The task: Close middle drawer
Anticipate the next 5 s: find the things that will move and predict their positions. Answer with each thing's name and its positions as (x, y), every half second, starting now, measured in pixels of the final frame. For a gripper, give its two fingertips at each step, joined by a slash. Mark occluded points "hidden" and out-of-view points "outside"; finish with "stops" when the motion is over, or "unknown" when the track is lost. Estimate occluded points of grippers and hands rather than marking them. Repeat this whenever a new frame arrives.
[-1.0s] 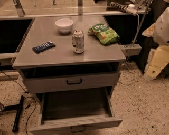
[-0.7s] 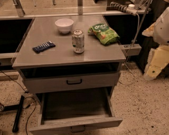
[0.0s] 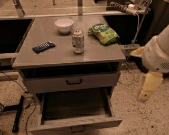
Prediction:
robot gripper: (130, 54)/(141, 101) (123, 80)/(131, 112) (120, 103)/(121, 111) (118, 106)/(119, 109) (118, 107)/(119, 110) (117, 109)/(118, 112) (114, 115)/(115, 118) (112, 122)/(112, 124) (108, 126)/(109, 128) stops

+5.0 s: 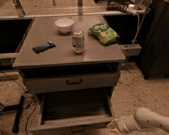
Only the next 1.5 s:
gray drawer with black handle: (76, 112) (76, 111) (76, 108) (75, 100)
robot gripper: (107, 126)/(108, 128) (107, 124)/(108, 130) (107, 119)/(110, 134) (104, 106)/(105, 130)

